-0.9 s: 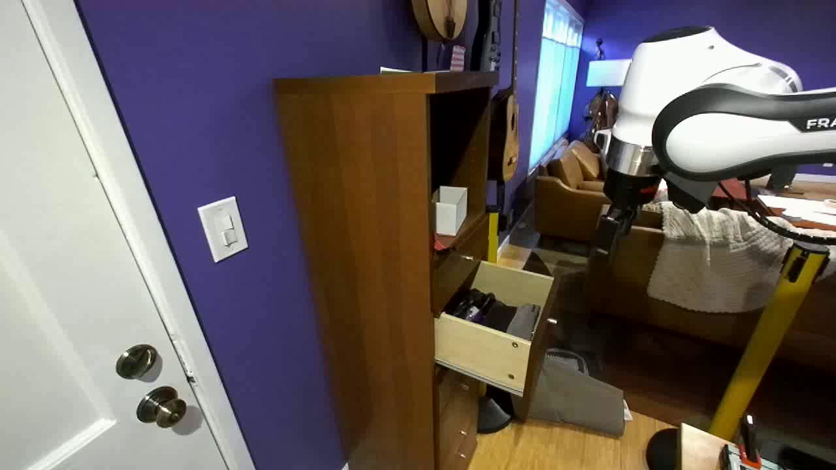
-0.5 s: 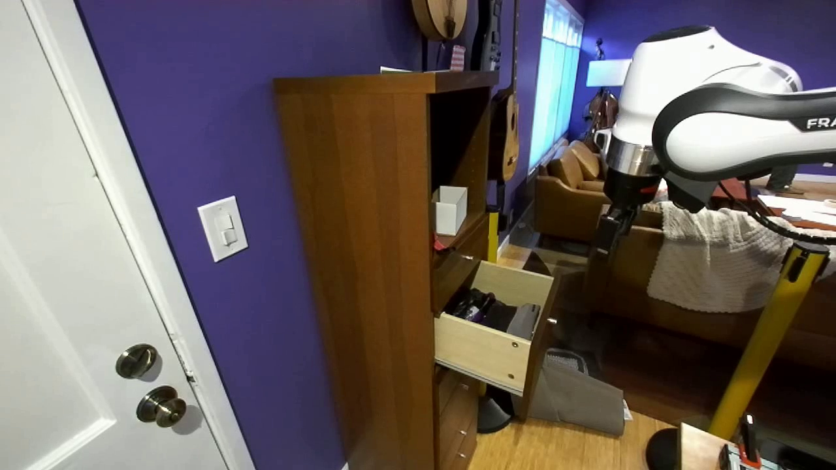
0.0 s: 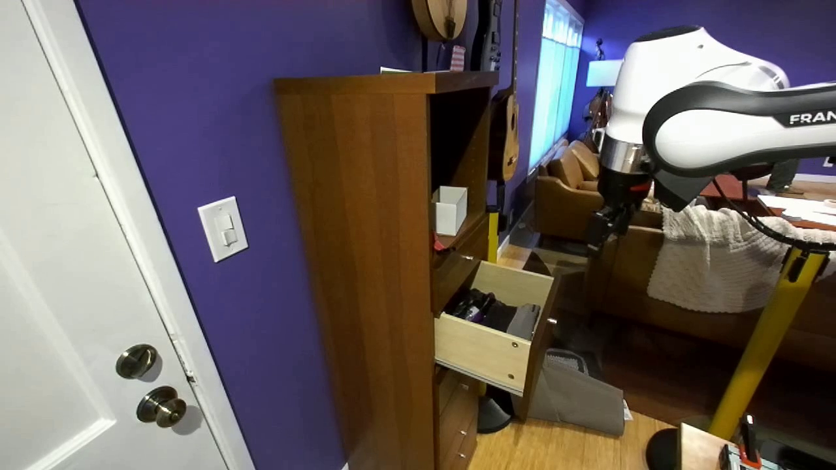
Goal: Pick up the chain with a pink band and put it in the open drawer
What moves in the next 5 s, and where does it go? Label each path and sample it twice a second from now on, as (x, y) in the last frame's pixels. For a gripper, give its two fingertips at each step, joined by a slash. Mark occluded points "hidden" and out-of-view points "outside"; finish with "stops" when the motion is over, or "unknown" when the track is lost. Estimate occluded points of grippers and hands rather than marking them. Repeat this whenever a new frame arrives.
gripper: (619, 233)/(596, 256) (575, 223)/(542, 235) (528, 208)/(492, 210) (516, 211)/(480, 210) (492, 222)/(457, 218) (472, 231)/(438, 224) (461, 232)/(428, 224) (452, 236)/(420, 227) (443, 238)/(420, 232) (435, 239)/(429, 237) (449, 241)/(443, 240)

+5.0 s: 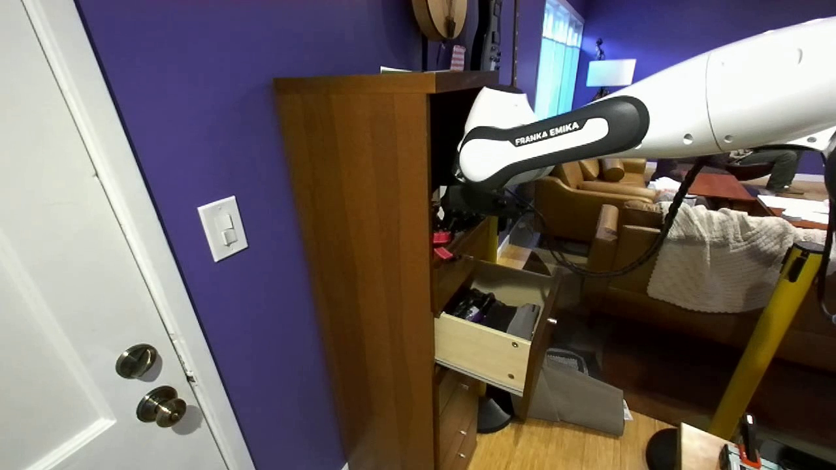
metal chain with pink band: (438, 243) (450, 237) (475, 248) (490, 258) (506, 268) (500, 290) (505, 310) (492, 319) (485, 320) stops
gripper: (449, 241)/(443, 240) (474, 231)/(468, 230) (498, 212)/(491, 212) (509, 198)/(502, 197) (519, 224)/(512, 224) (523, 257)/(517, 257) (526, 286)/(520, 287) (509, 300)/(503, 301) (502, 305)/(495, 306) (506, 290)/(480, 293) (513, 266)/(477, 272)

